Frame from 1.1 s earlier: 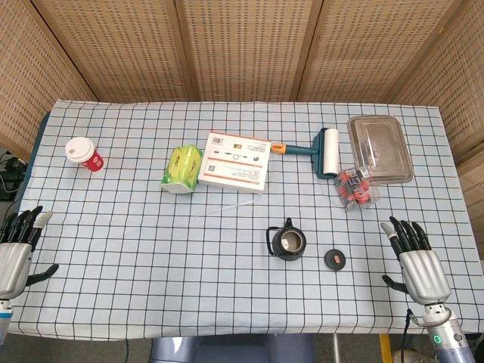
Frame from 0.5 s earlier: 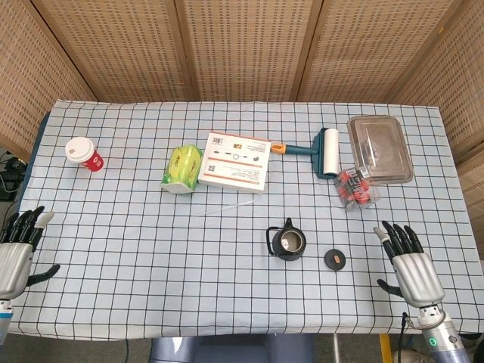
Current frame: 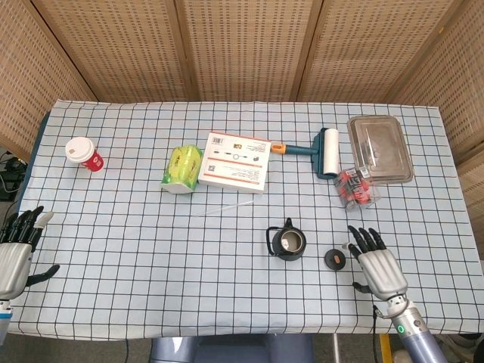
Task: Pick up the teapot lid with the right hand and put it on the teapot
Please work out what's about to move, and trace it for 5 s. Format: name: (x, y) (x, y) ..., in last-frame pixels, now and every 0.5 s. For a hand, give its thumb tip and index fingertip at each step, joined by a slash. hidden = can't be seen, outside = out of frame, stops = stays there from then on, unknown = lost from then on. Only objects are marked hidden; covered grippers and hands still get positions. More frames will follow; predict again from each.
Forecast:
round black teapot lid: (335, 259) (335, 259) (335, 259) (335, 260) (334, 260) (330, 255) (323, 244) (306, 240) (292, 242) stops
left hand: (59, 265)/(53, 213) (60, 265)/(54, 213) (61, 266)/(56, 213) (62, 266)/(56, 213) (62, 266)/(57, 213) (62, 266)/(57, 213) (60, 265)/(55, 212) (63, 265)/(59, 212) (65, 265)/(63, 212) stops
right hand: (353, 284)/(343, 246) (338, 278)/(330, 242) (335, 272)/(327, 241) (336, 271)/(329, 244) (335, 271)/(329, 244) (330, 267)/(325, 239) (321, 257)/(318, 229) (307, 254)/(301, 225) (296, 256)/(289, 227) (292, 253)/(285, 223) (295, 254)/(286, 222)

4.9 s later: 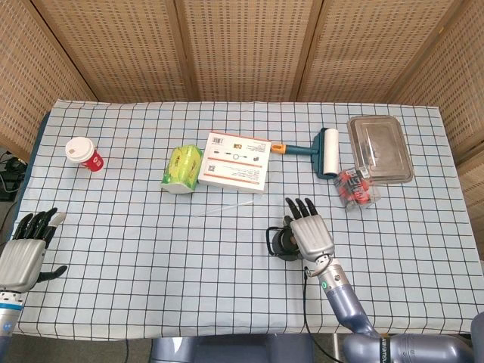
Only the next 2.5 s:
right hand: (294, 253)/(286, 222) (298, 257)/(288, 224) (300, 259)/(290, 230) (298, 260)/(287, 235) (296, 260)/(285, 234) (296, 259)/(284, 232)

